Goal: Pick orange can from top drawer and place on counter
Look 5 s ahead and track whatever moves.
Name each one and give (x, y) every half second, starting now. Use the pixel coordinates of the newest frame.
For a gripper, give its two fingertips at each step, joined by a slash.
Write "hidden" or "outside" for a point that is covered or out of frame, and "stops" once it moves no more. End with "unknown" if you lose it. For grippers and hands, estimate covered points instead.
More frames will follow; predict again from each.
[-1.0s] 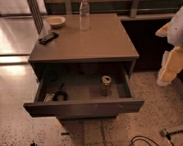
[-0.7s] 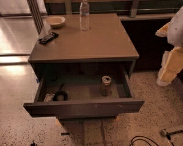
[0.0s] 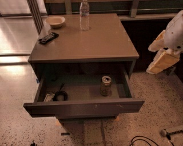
robot gripper with yellow fingers: (149, 72)/(150, 49) (133, 69)/(134, 63) (122, 73)/(123, 69) (122, 75)/(123, 72) (120, 80)/(122, 77) (118, 85)/(120, 78) (114, 92)/(120, 74) (110, 96)/(119, 71) (106, 94)/(114, 72) (102, 93)/(109, 73) (101, 90)/(106, 77)

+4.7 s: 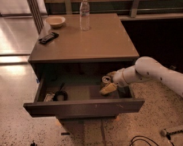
orange soda can: (106, 86) (106, 86) (105, 87) (102, 78) (99, 68) (98, 58) (99, 49) (99, 41) (99, 38) (98, 38) (97, 40)
robot gripper with yellow fingers: (101, 92)/(107, 75) (101, 89)/(105, 78) (101, 89)/(104, 79) (98, 80)/(102, 70) (95, 70)/(99, 59) (93, 59)/(98, 48) (94, 49)/(99, 39) (95, 40)/(100, 31) (95, 37)/(100, 29) (94, 37)/(99, 29) (93, 39)/(98, 31)

